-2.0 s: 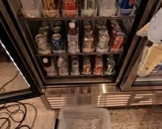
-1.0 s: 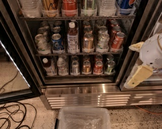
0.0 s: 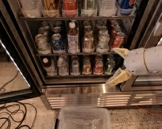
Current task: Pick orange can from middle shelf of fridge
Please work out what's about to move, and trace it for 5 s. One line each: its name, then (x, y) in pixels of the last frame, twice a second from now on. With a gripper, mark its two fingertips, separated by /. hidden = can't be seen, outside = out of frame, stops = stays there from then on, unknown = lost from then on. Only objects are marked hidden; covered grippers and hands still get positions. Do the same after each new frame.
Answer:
robot gripper: (113, 49)/(107, 84) (109, 46)/(100, 81) (107, 47)/(95, 83) (111, 55)/(93, 86) (115, 64)/(90, 89) (111, 67)/(83, 90) (93, 61)/(64, 85) (84, 54)/(53, 78) (82, 50)/(51, 73) (83, 51)/(52, 72) (86, 51)/(57, 68)

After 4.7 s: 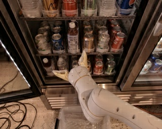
robot gripper: (84, 51)/(53, 72) (87, 52)/(59, 66) (91, 53)/(64, 60) (91, 54)/(75, 56) (96, 54)/(76, 56) (97, 52)/(74, 54) (97, 49)/(76, 50) (97, 46)/(78, 47) (97, 45)/(79, 46) (99, 43)/(81, 44) (99, 42)/(82, 43)

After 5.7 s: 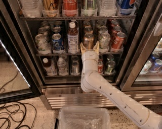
orange can: (88, 42) (89, 42) (89, 41) (89, 42) (89, 42) (87, 39) (81, 31) (87, 37) (93, 43) (104, 48) (105, 51)
robot gripper: (98, 41)/(82, 43) (97, 38)/(81, 40) (97, 36)/(81, 38) (96, 38)/(82, 40) (95, 38)/(82, 40) (94, 35)/(80, 38) (89, 26)/(72, 31) (95, 32)/(78, 37) (101, 39)/(83, 43) (111, 43)/(94, 47) (112, 46)/(95, 51)

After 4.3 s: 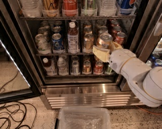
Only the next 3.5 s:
orange can: (103, 47) (104, 50) (103, 51) (109, 48) (110, 52) (108, 60) (101, 69) (98, 76)
robot gripper: (111, 42)/(94, 46) (112, 45)/(95, 50) (111, 45)/(94, 50) (116, 41)/(98, 48) (118, 44)/(99, 54) (115, 49)/(97, 65) (105, 54)/(90, 80) (99, 57)/(87, 92)

